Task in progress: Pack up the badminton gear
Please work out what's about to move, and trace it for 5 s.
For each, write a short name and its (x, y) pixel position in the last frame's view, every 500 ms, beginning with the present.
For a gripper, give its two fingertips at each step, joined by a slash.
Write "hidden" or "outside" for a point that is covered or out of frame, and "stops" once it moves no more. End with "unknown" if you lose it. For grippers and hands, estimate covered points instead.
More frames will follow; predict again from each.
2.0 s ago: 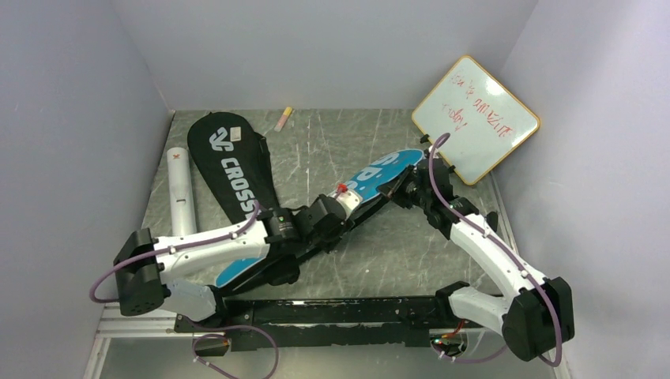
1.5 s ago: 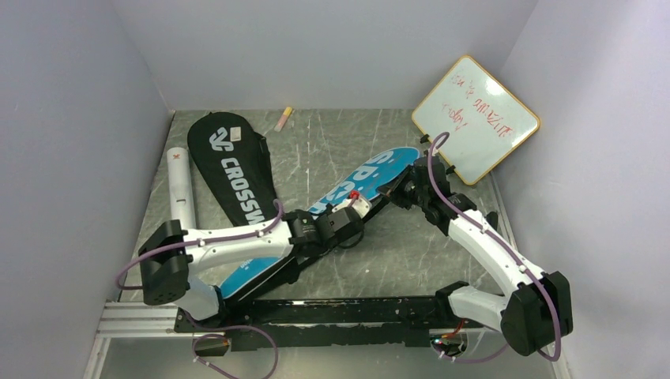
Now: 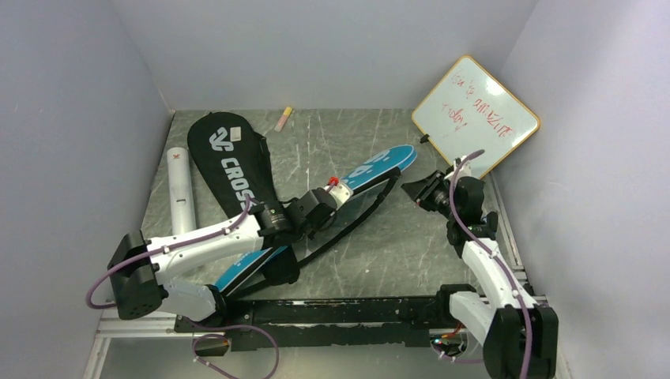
robot's right gripper: (402, 185)/(406, 188) (402, 180)/(404, 183) (402, 177)/(404, 179) (401, 174)/(402, 176) (401, 173)/(401, 174) (400, 172)/(400, 172) (382, 183)/(383, 183) (358, 202)/(358, 202) (335, 223)/(335, 223) (355, 215)/(363, 214) (342, 216)/(352, 214)

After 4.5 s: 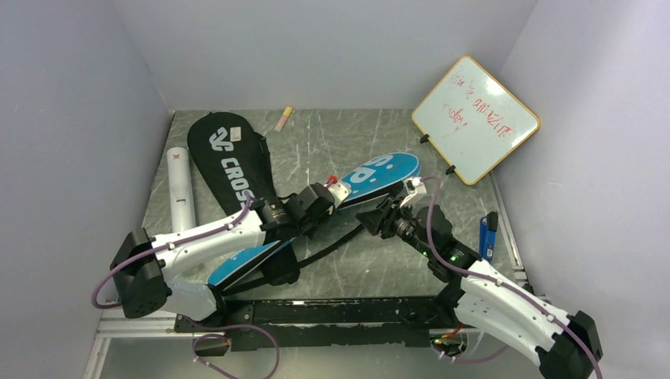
blue racket bag: (323, 216) (323, 216) (324, 216) (325, 217) (325, 217) (325, 217) (324, 218) (324, 217) (343, 197) (344, 195) (346, 204)
robot's left gripper: (312, 219)/(313, 220) (314, 221)/(314, 222) (316, 224)/(316, 224) (318, 226)/(318, 227) (319, 227)/(319, 228) (319, 227)/(319, 228) (318, 230)/(319, 231) (312, 219)/(328, 236) (293, 217)/(316, 236) (296, 238)/(297, 239) (298, 248)/(299, 248)
robot's right gripper: (357, 215)/(364, 214) (340, 215)/(350, 213) (338, 215)/(345, 213) (337, 217)/(343, 216) (337, 218)/(342, 217) (339, 219)/(341, 218) (335, 224)/(336, 224) (333, 227)/(334, 227) (359, 201)/(359, 201) (357, 200)/(357, 200) (320, 245)/(320, 245)

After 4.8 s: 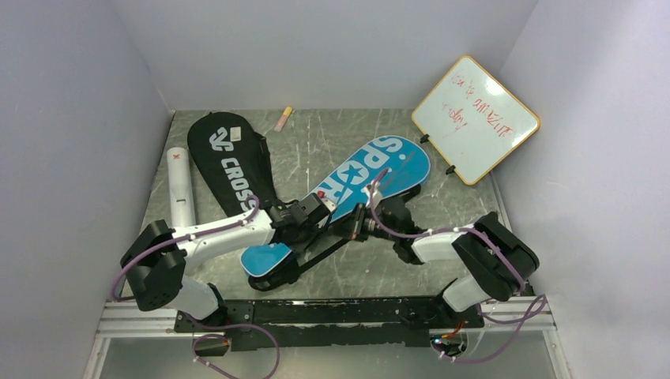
blue racket bag: (345, 202) (347, 207) (347, 211) (347, 213) (349, 213) (348, 219) (348, 221) (348, 221) (348, 222) (346, 222) (331, 212)
robot's left gripper: (298, 245)/(299, 245) (300, 239)/(313, 250) (261, 227)/(287, 232) (284, 234)/(290, 235) (290, 233)/(297, 234) (288, 234)/(296, 235) (281, 226)/(301, 229) (288, 223)/(309, 227) (297, 230)/(312, 233) (308, 235)/(310, 235) (303, 235)/(306, 236)
robot's right gripper: (328, 231)/(328, 231) (317, 260)/(317, 260) (317, 261)/(317, 261) (305, 264)/(305, 264) (259, 288)/(260, 288) (244, 301)/(247, 298) (289, 259)/(313, 256) (354, 228)/(377, 242) (359, 236)/(378, 250) (363, 236)/(363, 236) (341, 201)/(342, 201)

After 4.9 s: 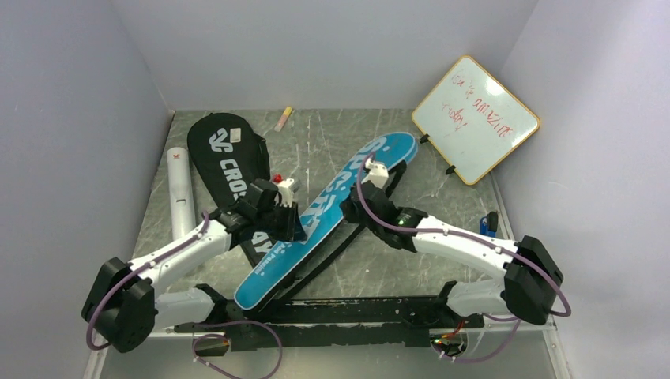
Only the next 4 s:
blue racket bag: (331, 216) (336, 180) (341, 183) stops
robot's left gripper: (304, 237)/(306, 237) (295, 222)/(299, 223) (281, 207)/(288, 208) (273, 204)/(299, 209) (252, 191)/(282, 196) (223, 192)/(252, 191) (228, 189)/(256, 191) (234, 186)/(262, 191) (234, 186)/(262, 190)
robot's right gripper: (343, 204)/(344, 204) (346, 161)/(348, 161) (357, 141)/(382, 140) (380, 191)/(408, 187) (401, 193)/(430, 191) (408, 193)/(436, 194) (405, 187)/(433, 186) stops

